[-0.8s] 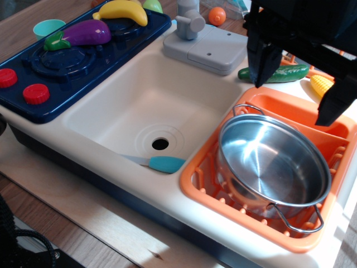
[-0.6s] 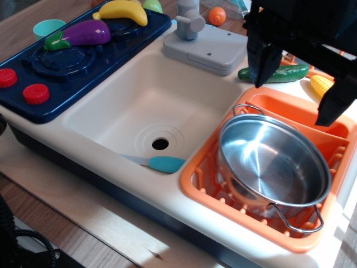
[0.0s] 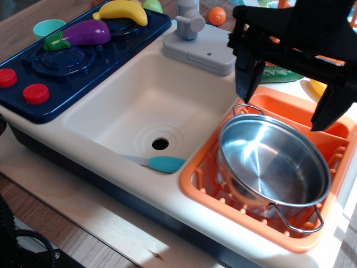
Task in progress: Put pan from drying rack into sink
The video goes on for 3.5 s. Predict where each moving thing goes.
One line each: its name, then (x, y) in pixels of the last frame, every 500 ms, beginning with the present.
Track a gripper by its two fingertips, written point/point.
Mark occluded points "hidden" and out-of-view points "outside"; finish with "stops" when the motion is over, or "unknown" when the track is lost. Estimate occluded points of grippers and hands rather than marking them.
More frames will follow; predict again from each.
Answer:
silver metal pan: (273, 167) (273, 167) (273, 167) (273, 167) (273, 167) (267, 149) (233, 122) (177, 83)
orange drying rack: (269, 169) (269, 169) (269, 169) (269, 169) (269, 169) (271, 161) stops
black robot gripper: (246, 103)/(316, 130) (256, 140)/(334, 149) (257, 172)/(331, 164) (226, 188)/(294, 170) (192, 209)/(257, 187) (195, 199)/(236, 176) (172, 156)/(192, 144) (123, 109)/(135, 102)

